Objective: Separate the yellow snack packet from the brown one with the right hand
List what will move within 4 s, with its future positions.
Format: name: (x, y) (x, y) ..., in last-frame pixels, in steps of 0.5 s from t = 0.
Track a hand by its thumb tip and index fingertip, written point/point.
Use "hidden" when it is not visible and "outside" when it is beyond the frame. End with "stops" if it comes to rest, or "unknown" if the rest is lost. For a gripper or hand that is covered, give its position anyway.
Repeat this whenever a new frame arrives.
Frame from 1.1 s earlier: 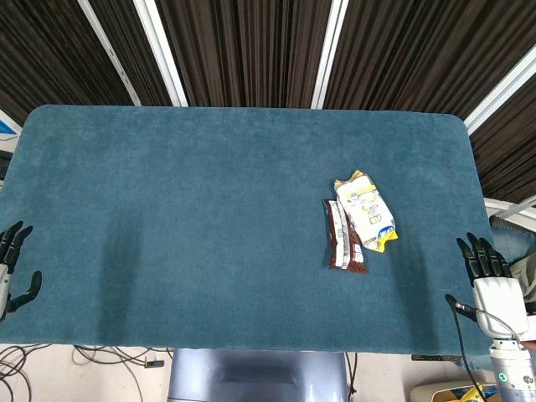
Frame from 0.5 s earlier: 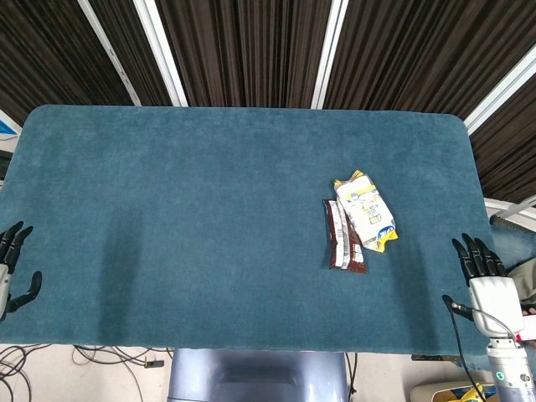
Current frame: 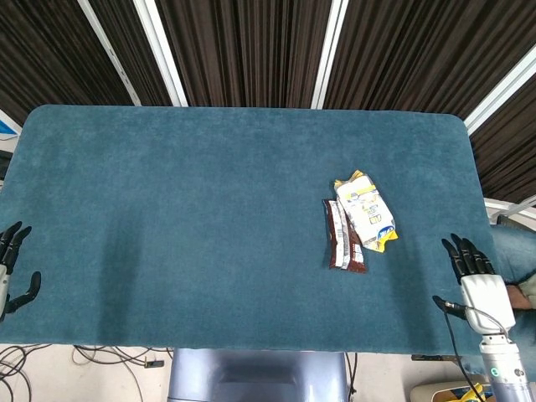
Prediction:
yellow and white snack packet: (366, 210) (366, 210) (366, 210) (366, 210) (366, 210) (365, 211) (362, 210) (360, 205) (362, 194)
right robot hand: (434, 296)/(443, 240) (412, 272)/(416, 212) (380, 243)/(391, 188) (361, 226)/(379, 176) (358, 222)/(378, 175) (355, 226)/(376, 182) (354, 229)/(375, 189) (351, 222)/(372, 186) (352, 209)/(376, 174)

